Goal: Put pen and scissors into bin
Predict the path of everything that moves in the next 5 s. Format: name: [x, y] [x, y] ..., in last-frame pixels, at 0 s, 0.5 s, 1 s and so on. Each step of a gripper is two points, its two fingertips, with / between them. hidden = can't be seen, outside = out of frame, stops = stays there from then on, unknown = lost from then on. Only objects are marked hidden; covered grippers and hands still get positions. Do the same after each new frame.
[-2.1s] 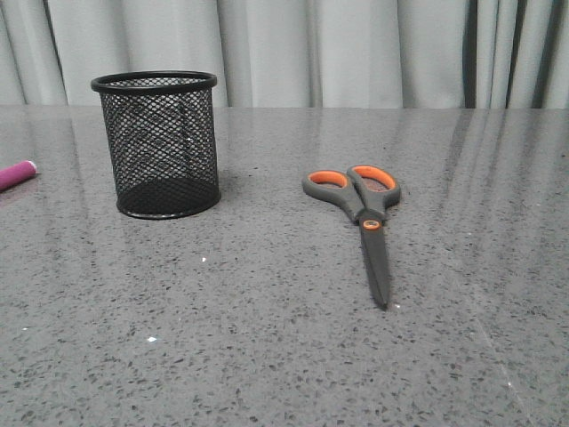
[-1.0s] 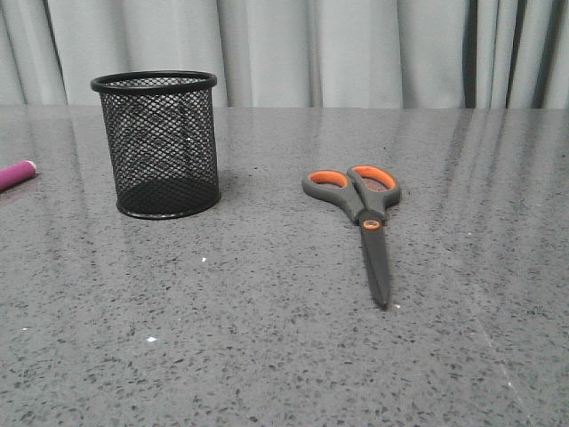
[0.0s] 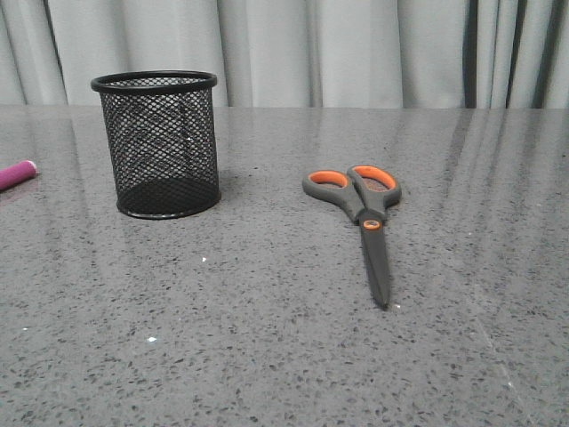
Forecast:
pink pen: [14, 175] [14, 175] [14, 175] [14, 175] [14, 175] [14, 175] [14, 175] [14, 175] [16, 158] [19, 136] [45, 92]
robot's left gripper: outside outside outside outside outside outside outside outside/[3, 216] outside/[13, 220] [4, 223]/[13, 223] [5, 53]/[15, 52]

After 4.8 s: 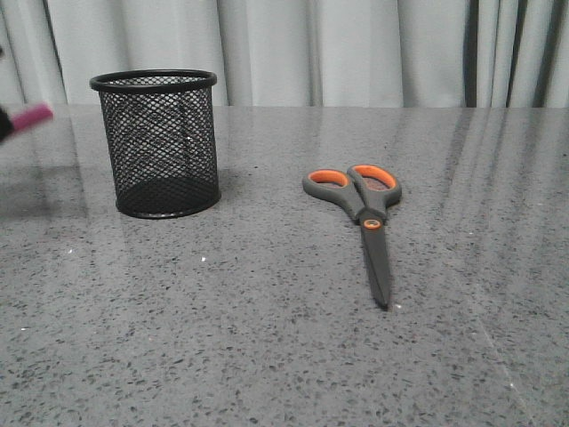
pink pen: [21, 122] [83, 43] [157, 37] [192, 64] [185, 89] [175, 117] [172, 123] stops
robot's left gripper: [5, 164]/[15, 164] outside [209, 59]/[219, 59] [217, 89]/[226, 89] [192, 38]/[229, 38] outside outside stops
robot's right gripper: outside outside outside outside outside outside outside outside outside [436, 117]/[498, 118] [343, 185]/[398, 174]

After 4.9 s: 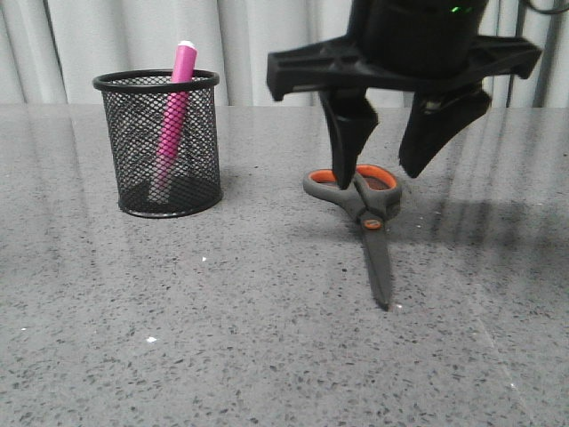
grey and orange scissors: [363, 212] [363, 212] [361, 211] [347, 152] [288, 55] [213, 19] [158, 22] [155, 34] [155, 48] [156, 59] [154, 62]
robot's right gripper: [348, 174]/[404, 164] [340, 212]/[395, 202] [341, 213]/[388, 206] [349, 202]/[376, 198] outside outside outside outside [128, 0]/[152, 2] [134, 37]/[157, 37] [126, 44]/[149, 42]

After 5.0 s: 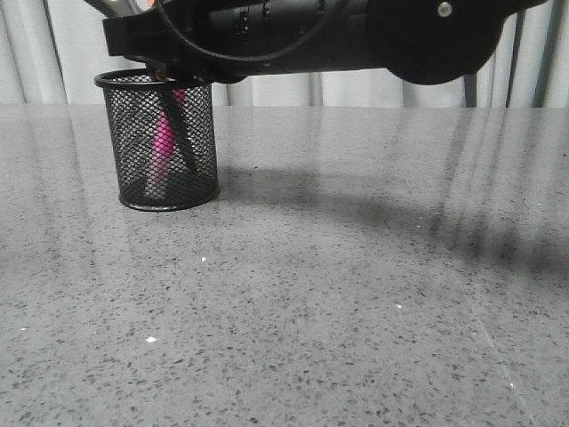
grey and orange scissors: [154, 62] [126, 66] [115, 65] stops
robot's right gripper: [126, 44]/[149, 42] [121, 42]/[151, 40] outside outside outside stops

